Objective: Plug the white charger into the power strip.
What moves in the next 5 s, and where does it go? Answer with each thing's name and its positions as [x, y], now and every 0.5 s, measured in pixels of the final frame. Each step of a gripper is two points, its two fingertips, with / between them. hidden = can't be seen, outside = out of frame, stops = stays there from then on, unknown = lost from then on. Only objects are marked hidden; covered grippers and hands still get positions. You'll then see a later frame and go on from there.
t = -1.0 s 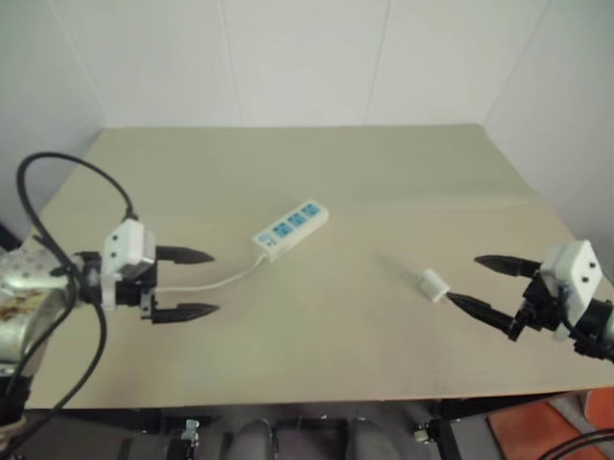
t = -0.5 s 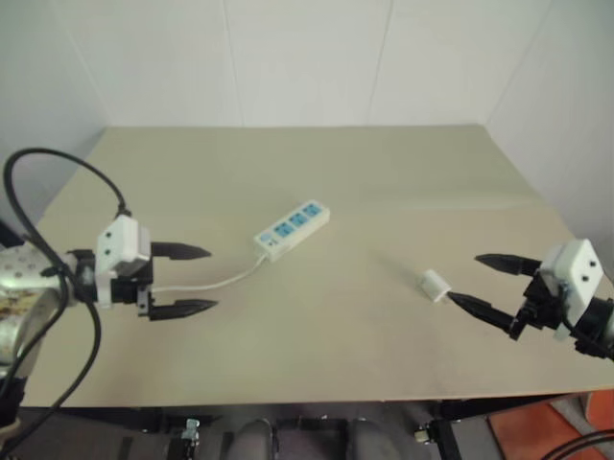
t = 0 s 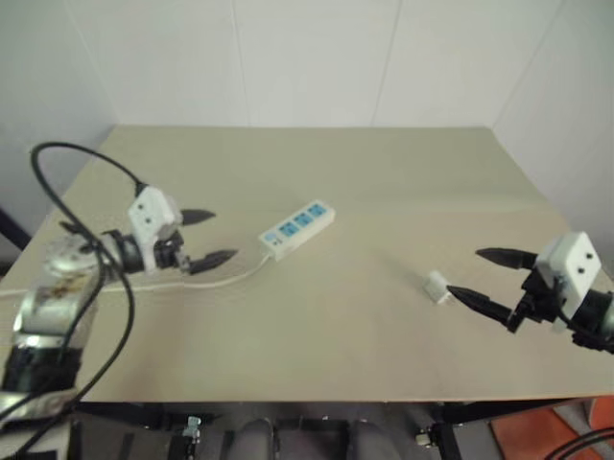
white power strip with blue sockets: [296, 230] [296, 230] [296, 230] [299, 230] [312, 248] [323, 291] [331, 304] [330, 301] [330, 301] [324, 305] [324, 305]
white charger: [439, 288] [439, 288] [440, 289] [444, 290] [443, 290] [442, 289] [446, 290] [446, 290] [444, 288] [438, 287] [430, 280]
left gripper: [216, 214]/[238, 251] [262, 217]/[283, 244] [269, 228]/[291, 253] [274, 231]/[298, 252] [283, 245]/[301, 270] [288, 275]/[298, 312] [296, 286]/[305, 323] [296, 284]/[305, 321] [295, 285]/[304, 322] [292, 288]/[301, 326] [290, 288]/[299, 325]
right gripper: [475, 252]/[445, 287] [465, 241]/[436, 275] [460, 237]/[428, 271] [456, 232]/[423, 266] [456, 230]/[422, 264] [462, 226]/[428, 254] [470, 220]/[433, 234] [459, 265]/[428, 280] [445, 273]/[416, 286] [440, 275]/[419, 288] [430, 268]/[410, 281]

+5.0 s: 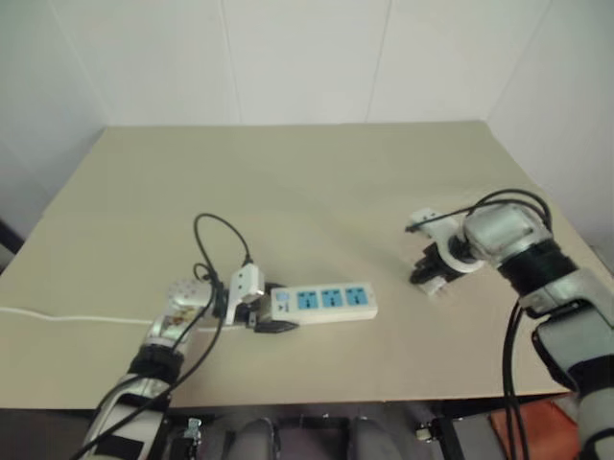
white charger: [430, 280] [358, 229] [300, 273] [300, 281] [299, 283] [306, 287] [312, 291] stops
left gripper: [290, 288]/[299, 325] [290, 288]/[299, 325] [290, 287]/[298, 325] [290, 287]/[298, 326] [289, 288]/[297, 327] [293, 290]/[301, 329] [296, 292]/[304, 331] [296, 292]/[303, 331] [292, 292]/[299, 331] [291, 292]/[299, 331] [268, 286]/[271, 328]
right gripper: [430, 268]/[410, 281] [357, 216]/[339, 224] [296, 260]/[284, 276] [296, 267]/[286, 285] [295, 268]/[285, 287] [301, 273]/[292, 292] [307, 278]/[298, 297] [309, 279]/[300, 298] [303, 279]/[296, 299] [314, 276]/[309, 312] [359, 279]/[352, 318]

